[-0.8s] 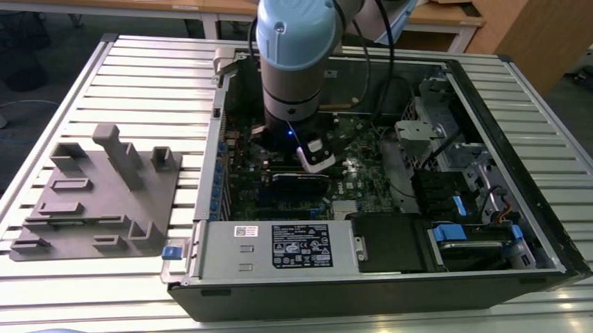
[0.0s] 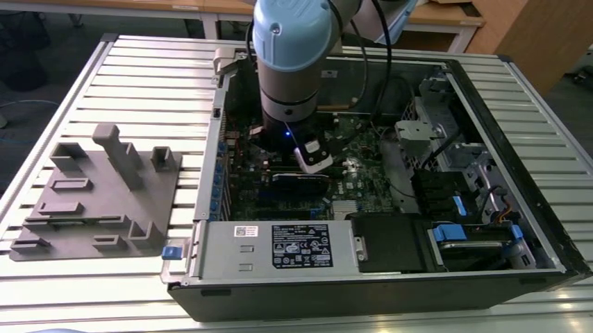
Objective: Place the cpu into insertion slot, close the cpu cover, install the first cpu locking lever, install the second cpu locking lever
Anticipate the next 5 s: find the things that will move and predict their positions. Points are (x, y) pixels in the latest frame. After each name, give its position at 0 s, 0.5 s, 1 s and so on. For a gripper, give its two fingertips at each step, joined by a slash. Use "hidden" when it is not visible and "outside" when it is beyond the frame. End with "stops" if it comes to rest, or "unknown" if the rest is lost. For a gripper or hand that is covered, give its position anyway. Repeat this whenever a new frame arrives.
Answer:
gripper: (288, 161)/(287, 161) (288, 161)/(287, 161) (288, 161)/(287, 161) (288, 161)/(287, 161) (288, 160)/(287, 160) (288, 156)/(288, 156) (288, 152)/(288, 152) (289, 152)/(288, 152) (291, 149)/(291, 149) (298, 149)/(298, 149) (304, 147)/(304, 147)

